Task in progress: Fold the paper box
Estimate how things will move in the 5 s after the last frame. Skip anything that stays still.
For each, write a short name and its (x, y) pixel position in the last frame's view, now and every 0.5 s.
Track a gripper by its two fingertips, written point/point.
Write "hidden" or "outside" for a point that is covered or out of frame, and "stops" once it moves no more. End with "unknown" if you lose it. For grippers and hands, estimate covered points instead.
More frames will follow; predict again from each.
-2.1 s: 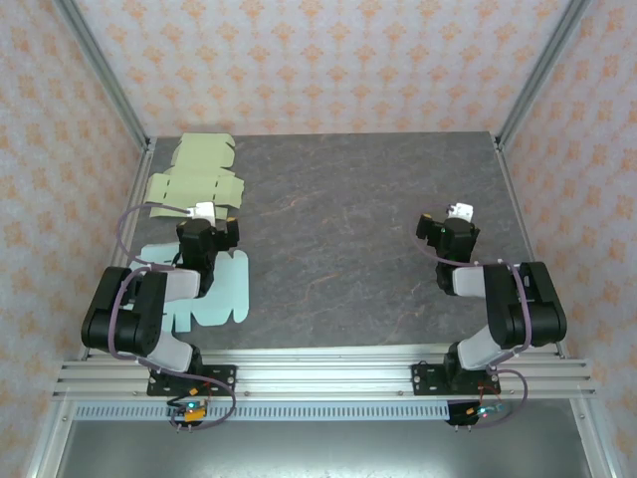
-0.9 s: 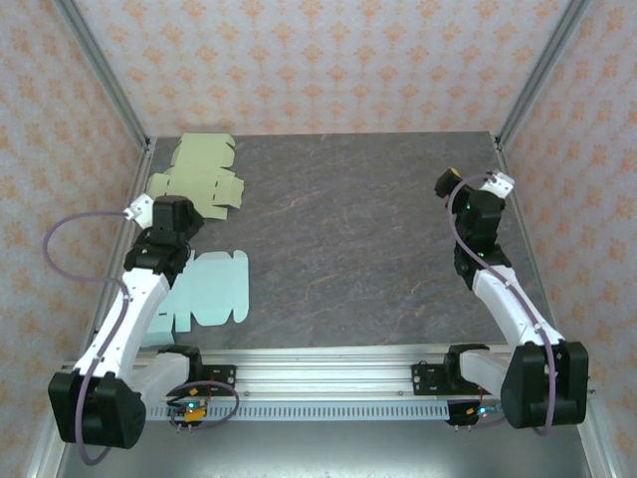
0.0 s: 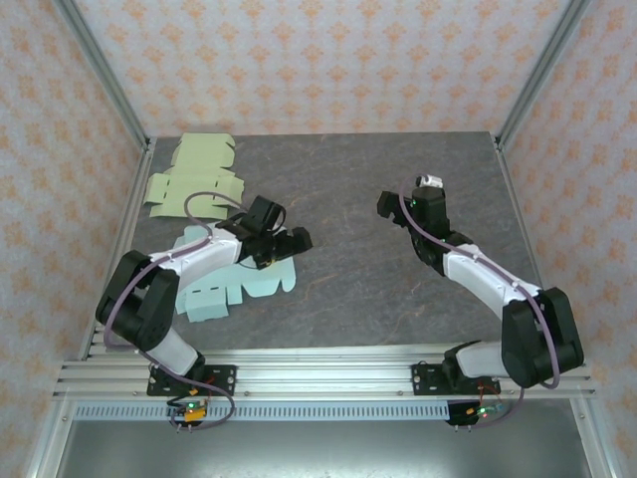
light blue paper box: (232, 268) (232, 268) (263, 260) (337, 230) (349, 232) (350, 232) (353, 232) stops
flat green paper box: (198, 179) (198, 179) (203, 179) (223, 177) stops
robot's left gripper: (276, 258)/(306, 246) (206, 235)/(237, 216) (224, 282)/(252, 264) (346, 259)/(372, 251) (296, 216)/(324, 206) (290, 243)/(320, 238) (331, 270)/(355, 265) (290, 203)/(320, 200) (310, 233)/(339, 234) (306, 246)/(336, 246) (307, 248)/(336, 248)
robot's right gripper: (388, 196)/(420, 205) (361, 204)/(392, 210) (359, 202)/(389, 208) (388, 205)/(414, 226) (392, 218)/(412, 244) (366, 237)/(388, 253) (394, 234)/(415, 261) (388, 243)/(390, 277) (386, 245)/(381, 279) (393, 253)/(387, 287) (391, 257)/(387, 284)

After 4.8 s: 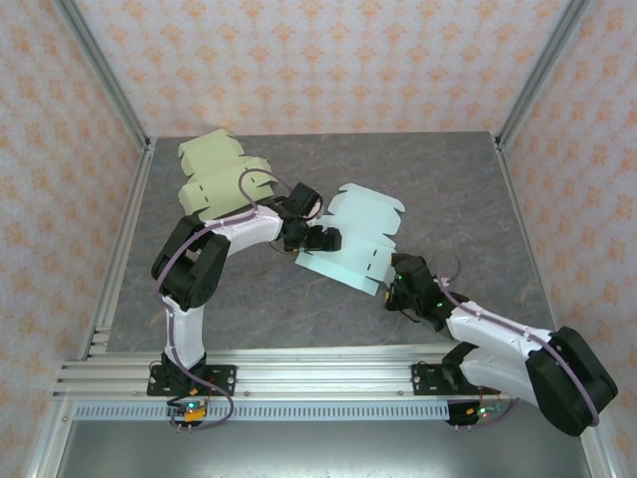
light blue paper box: (354, 237) (355, 236) (356, 233) (357, 230) (357, 229) (352, 223) (353, 207) (376, 199) (353, 226) stops
robot's left gripper: (306, 247)/(335, 247) (309, 250)/(338, 249) (311, 253)/(340, 252) (310, 253)/(339, 252) (310, 252)/(338, 251) (311, 253)/(339, 252) (302, 243)/(331, 240) (275, 218)/(302, 204) (261, 230)/(284, 211) (300, 249)/(327, 241) (301, 252)/(328, 245)
robot's right gripper: (393, 260)/(389, 289) (386, 253)/(382, 284) (398, 252)/(395, 268) (410, 246)/(409, 258) (397, 250)/(397, 272) (392, 243)/(394, 251) (392, 210)/(392, 210) (377, 187)/(379, 187) (319, 235)/(337, 226) (389, 216)/(411, 219) (397, 230)/(407, 230)

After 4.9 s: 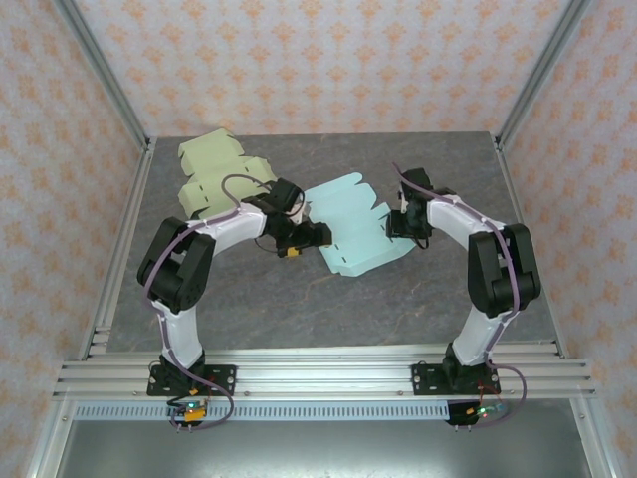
light blue paper box: (353, 226) (349, 221) (345, 223) (343, 245) (339, 246) (339, 246) (340, 247) (340, 247) (341, 249) (341, 249) (349, 247)
robot's left gripper: (302, 252)/(328, 245) (305, 248)/(326, 244) (287, 223)/(317, 218) (294, 193)/(321, 194) (347, 173)/(359, 201) (363, 198)/(365, 217) (367, 205)/(368, 216) (366, 215)/(367, 219) (364, 205)/(365, 220) (366, 200)/(367, 219) (363, 211)/(363, 214)
robot's right gripper: (393, 232)/(409, 233) (400, 228)/(400, 228) (395, 220)/(395, 220) (376, 203)/(378, 196) (418, 159)/(433, 163) (419, 189)/(431, 199) (417, 191)/(427, 202) (415, 195)/(425, 206) (415, 198)/(423, 210) stops

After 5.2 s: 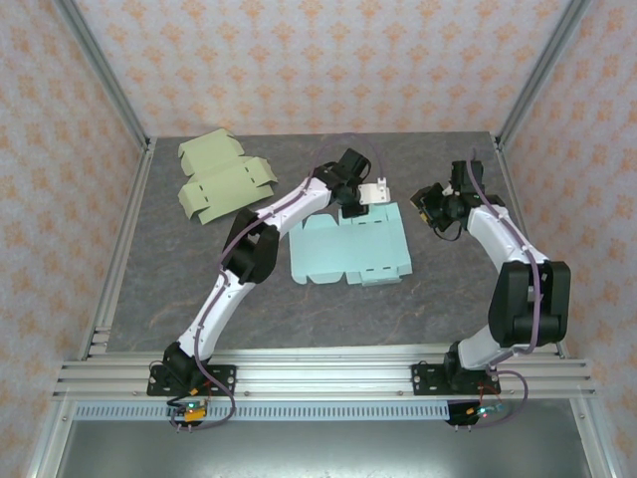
light blue paper box: (352, 246) (362, 240) (370, 234) (378, 230) (378, 231) (377, 234) (375, 236) (375, 230) (374, 224) (369, 225) (362, 228)
robot's left gripper: (365, 206)/(365, 207) (340, 205)/(341, 205) (327, 215)/(327, 215) (334, 208)/(335, 208) (332, 205)/(333, 205) (330, 210)/(331, 211) (324, 215)/(330, 216) (301, 207)/(315, 210) (303, 219)/(316, 225) (309, 222)/(321, 228) (322, 236)/(330, 243)
robot's right gripper: (414, 202)/(420, 212) (388, 199)/(395, 212) (367, 199)/(376, 218) (368, 180)/(371, 206) (372, 187)/(374, 206) (374, 186)/(376, 205) (373, 191)/(373, 194) (374, 193)/(374, 193) (370, 186)/(370, 186) (366, 195)/(366, 195) (353, 204)/(353, 204)

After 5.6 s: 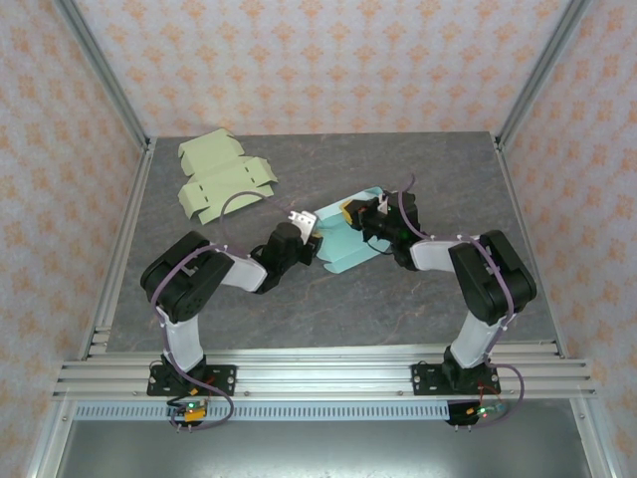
light blue paper box: (353, 231) (351, 229) (347, 233) (340, 241) (335, 248) (332, 267) (330, 272) (325, 274) stops
robot's left gripper: (305, 229)/(317, 235) (300, 224)/(315, 231) (299, 218)/(314, 225) (302, 220)/(309, 222) (302, 222)/(307, 224) (310, 236)/(313, 239) (307, 235)/(315, 242) (299, 243)/(303, 246) (304, 239)/(306, 240) (303, 237)/(313, 241) (304, 234)/(304, 234)
robot's right gripper: (342, 208)/(342, 208) (337, 200)/(337, 200) (336, 201)/(336, 201) (327, 209)/(327, 211) (336, 203)/(340, 213) (341, 204)/(358, 207) (329, 235)/(342, 235) (325, 239)/(334, 239) stops

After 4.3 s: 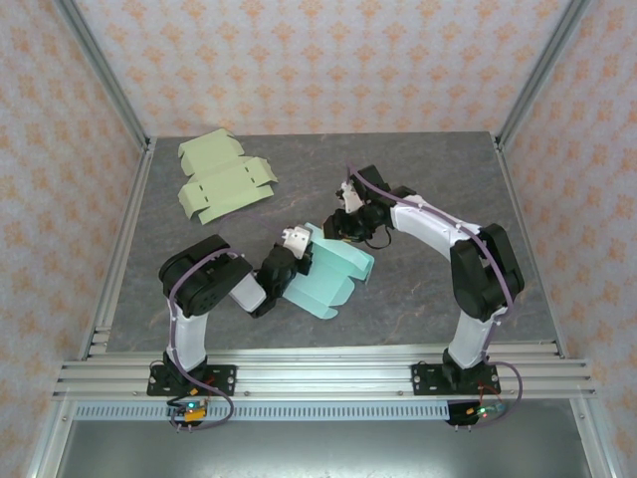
light blue paper box: (324, 271) (324, 272) (326, 271) (326, 268) (322, 263) (309, 252) (308, 253) (306, 252) (312, 249) stops
robot's left gripper: (306, 237)/(308, 238) (304, 234)/(305, 234) (304, 234)/(305, 234) (301, 238)/(308, 240) (302, 236)/(303, 237) (283, 228)/(285, 229) stops
robot's right gripper: (325, 237)/(334, 238) (324, 238)/(333, 240) (325, 237)/(337, 238) (337, 233)/(350, 234) (338, 233)/(353, 233) (366, 233)/(380, 225) (341, 237)/(346, 229) (327, 232)/(337, 225) (340, 213)/(344, 213) (346, 218)/(348, 218) (340, 215)/(359, 215)

